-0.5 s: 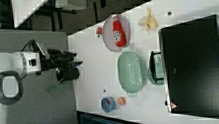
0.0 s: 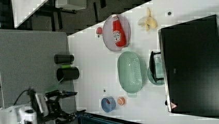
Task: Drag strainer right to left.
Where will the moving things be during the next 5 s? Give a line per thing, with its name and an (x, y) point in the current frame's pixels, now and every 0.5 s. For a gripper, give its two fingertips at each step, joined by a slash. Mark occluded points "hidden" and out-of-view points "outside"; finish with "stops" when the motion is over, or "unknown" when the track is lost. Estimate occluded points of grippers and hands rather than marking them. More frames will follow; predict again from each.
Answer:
green oval strainer: (130, 72) (130, 72) (130, 72) (130, 72) (129, 73) (125, 73) (120, 73) (114, 73) (108, 75) (103, 76) (99, 75)
robot gripper: (77, 93)/(86, 111) (96, 83)/(103, 99) (115, 73)/(120, 87) (125, 67)/(128, 81) (127, 65)/(130, 78) (124, 65)/(127, 78) (118, 66)/(120, 79) (112, 67)/(113, 79) (107, 68)/(109, 81) (102, 68)/(105, 81) (98, 69)/(100, 81)

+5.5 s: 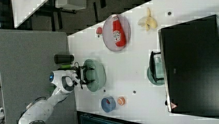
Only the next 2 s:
green oval strainer: (94, 75) (92, 76) stops
robot gripper: (94, 69)/(95, 80) (93, 70)/(93, 80) (88, 68)/(88, 79) (78, 65)/(78, 76) (73, 63)/(73, 74)

